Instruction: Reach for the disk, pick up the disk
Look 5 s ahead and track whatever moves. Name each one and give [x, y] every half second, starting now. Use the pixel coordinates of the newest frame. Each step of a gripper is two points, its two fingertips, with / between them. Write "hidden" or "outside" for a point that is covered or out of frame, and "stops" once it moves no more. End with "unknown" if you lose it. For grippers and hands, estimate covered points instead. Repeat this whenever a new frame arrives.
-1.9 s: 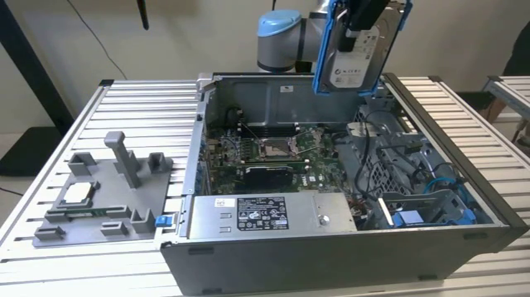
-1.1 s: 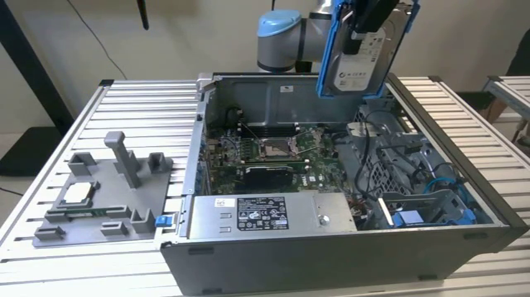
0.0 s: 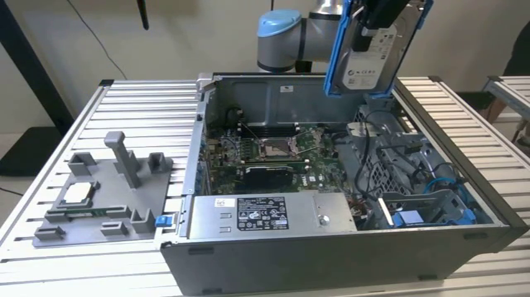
hard disk in blue caddy: [375, 45] [382, 46] [388, 48] [394, 50] [403, 53] [413, 57] [425, 63] [434, 71] [441, 80] [448, 90] [455, 100]
gripper: [363, 58]/[363, 58] [368, 59]/[368, 59] [373, 61]/[373, 61] [379, 64]/[379, 64] [386, 68]/[386, 68] [395, 74]/[395, 74] [404, 81]/[404, 81] [413, 89]/[413, 89] [423, 98]/[423, 98] [432, 110]/[432, 110] [437, 120]/[437, 120]

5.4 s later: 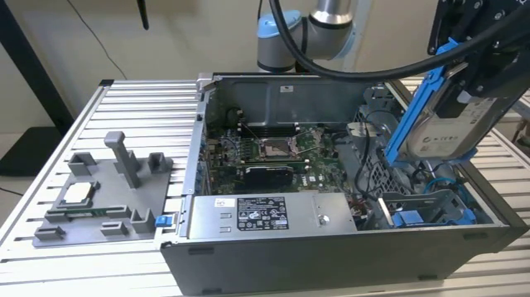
hard disk in blue caddy: [460, 107] [467, 118] [468, 126] [465, 133] [464, 136] [463, 139] [462, 142] stops
gripper: [438, 126]/[438, 126] [443, 134]/[443, 134] [443, 141]/[443, 141] [441, 146]/[441, 146] [442, 150]/[442, 150] [442, 152]/[442, 152] [441, 154]/[441, 154] [444, 156]/[444, 156] stops

